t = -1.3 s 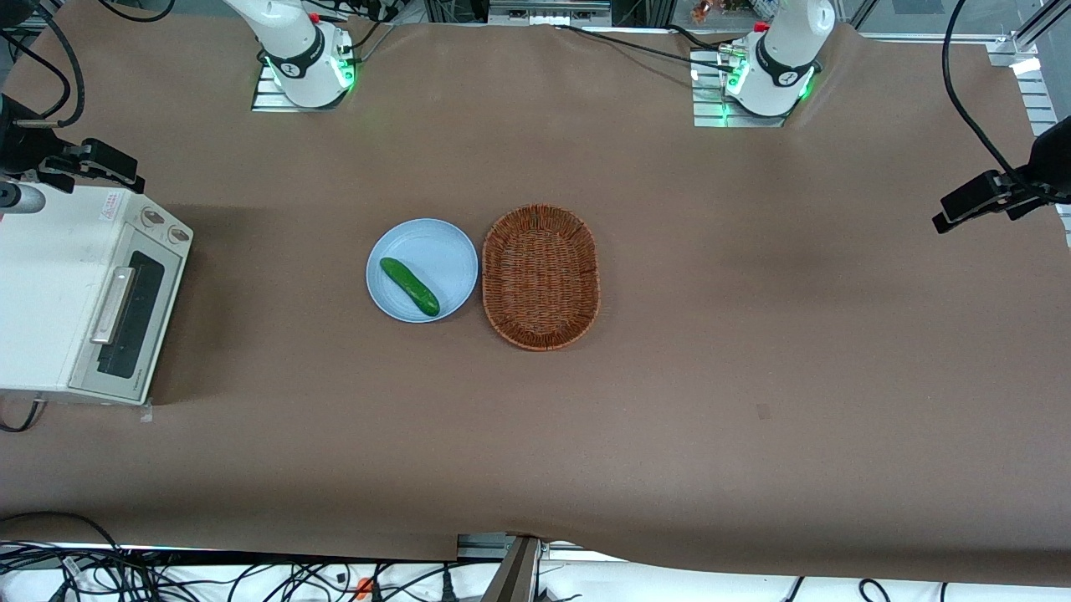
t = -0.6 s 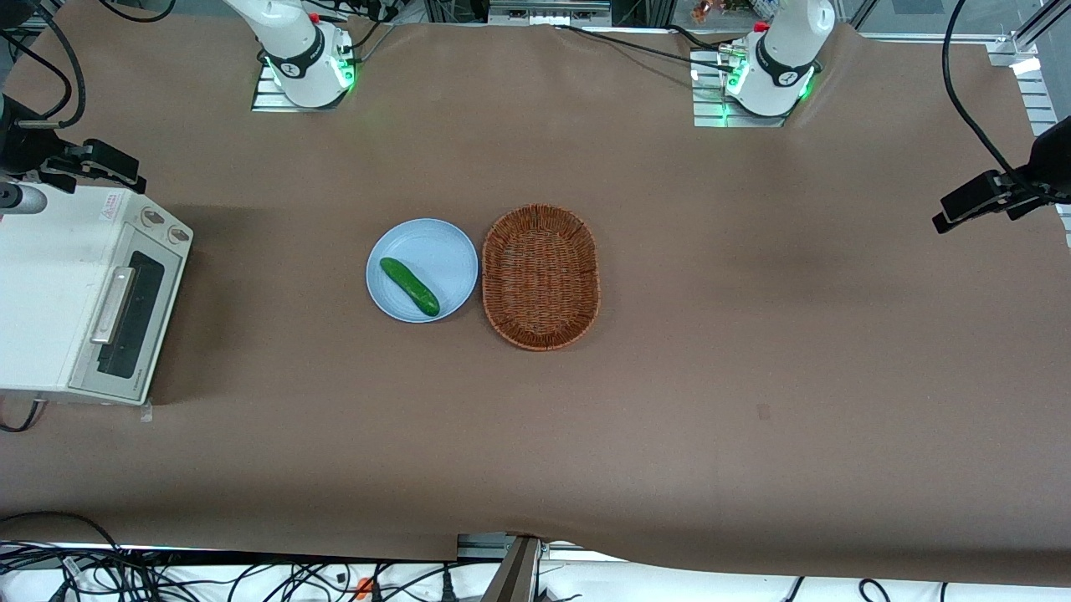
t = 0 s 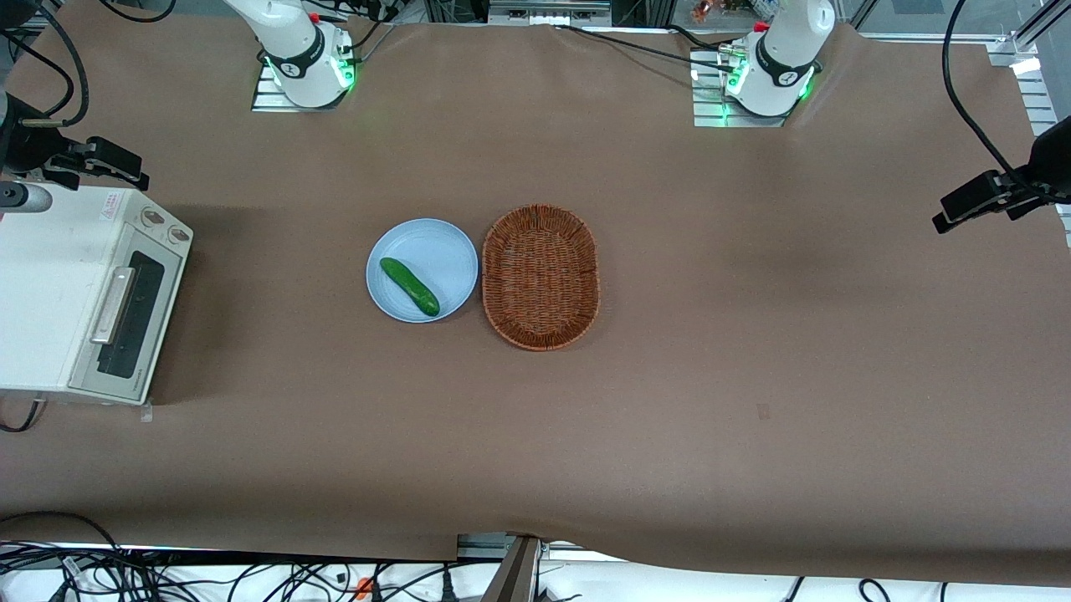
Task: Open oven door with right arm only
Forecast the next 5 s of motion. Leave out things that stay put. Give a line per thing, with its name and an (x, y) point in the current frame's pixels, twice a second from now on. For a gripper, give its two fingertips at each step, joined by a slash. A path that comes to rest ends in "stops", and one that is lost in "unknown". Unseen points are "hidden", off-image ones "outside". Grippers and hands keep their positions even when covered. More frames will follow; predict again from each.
toaster oven door: (131, 316) (131, 316) (131, 316) (131, 316) (131, 316) (131, 316) (131, 316) (136, 316) (146, 316) (157, 316) (172, 319)
left gripper: (147, 187)/(149, 177) (158, 186)/(161, 176) (158, 188)/(161, 177) (145, 232)/(148, 220) (136, 284)/(140, 271) (123, 308)/(126, 294) (115, 311)/(119, 298) (126, 311)/(130, 298) (148, 312)/(151, 298) (170, 312)/(173, 299) (200, 319)/(203, 306)

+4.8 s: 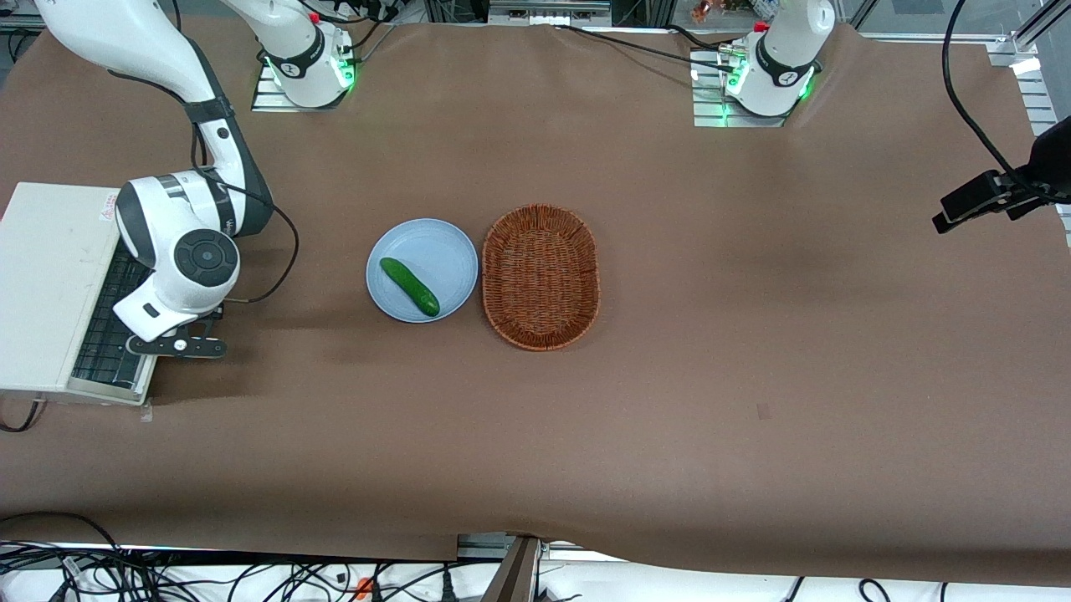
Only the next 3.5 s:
toaster oven door: (162, 316) (181, 322) (199, 328) stops
left gripper: (181, 313)/(184, 299) (219, 325)/(222, 312) (257, 338)/(260, 324) (268, 338)/(271, 326) (280, 338)/(283, 328) (280, 328)/(283, 319) (213, 267)/(216, 255) (139, 214)/(142, 202)

